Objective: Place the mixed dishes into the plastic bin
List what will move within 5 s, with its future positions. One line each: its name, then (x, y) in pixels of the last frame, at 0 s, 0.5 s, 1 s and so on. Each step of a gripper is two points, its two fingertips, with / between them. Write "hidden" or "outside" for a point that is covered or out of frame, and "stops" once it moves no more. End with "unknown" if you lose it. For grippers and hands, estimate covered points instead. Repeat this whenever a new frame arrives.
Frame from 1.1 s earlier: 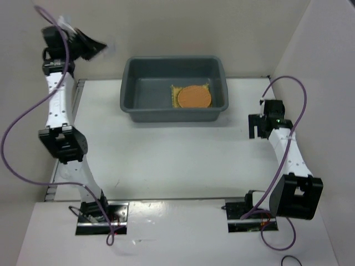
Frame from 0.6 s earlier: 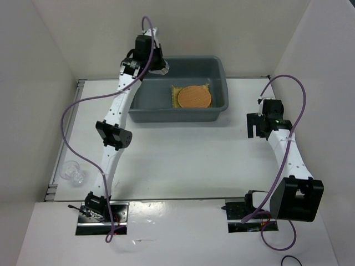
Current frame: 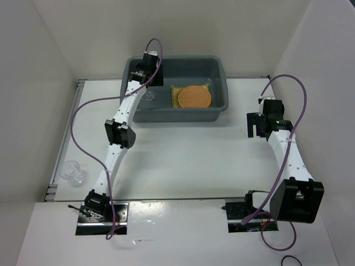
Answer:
clear plastic cup: (73, 172) (73, 172) (73, 172) (73, 172) (73, 168) (74, 163) (75, 158) (97, 133) (130, 112) (139, 102) (139, 101)
robot's left gripper: (147, 83)/(160, 83) (114, 60)/(133, 52) (82, 127)/(102, 120) (81, 146)/(98, 134) (72, 162)/(84, 147) (77, 167)/(88, 151) (82, 158)/(82, 158) (109, 58)/(110, 58) (157, 109)/(157, 109) (144, 103)/(149, 103) (144, 74)/(156, 72)
robot's right gripper: (253, 133)/(273, 132) (250, 133)/(271, 132) (247, 135)/(266, 133) stops

